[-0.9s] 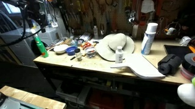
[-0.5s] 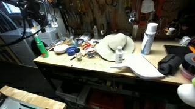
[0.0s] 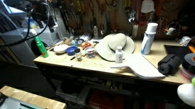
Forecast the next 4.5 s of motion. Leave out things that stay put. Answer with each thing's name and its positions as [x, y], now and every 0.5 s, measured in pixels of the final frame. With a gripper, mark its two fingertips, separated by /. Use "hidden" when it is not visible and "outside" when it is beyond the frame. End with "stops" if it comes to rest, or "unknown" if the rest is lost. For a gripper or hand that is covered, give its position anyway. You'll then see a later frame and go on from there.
black marker pen: [73, 58] [73, 58] [73, 58] [73, 58] [73, 58] [73, 58] [73, 57] [71, 52] [60, 48] [51, 49]
gripper: [53, 32]/[43, 29] [62, 50]/[55, 47] [65, 57]/[59, 54] [69, 55]/[62, 52] [71, 57]/[67, 55] [74, 58]/[70, 56] [74, 58]/[73, 58] [73, 53]/[72, 52] [61, 48]/[59, 48] [54, 48]/[53, 48]

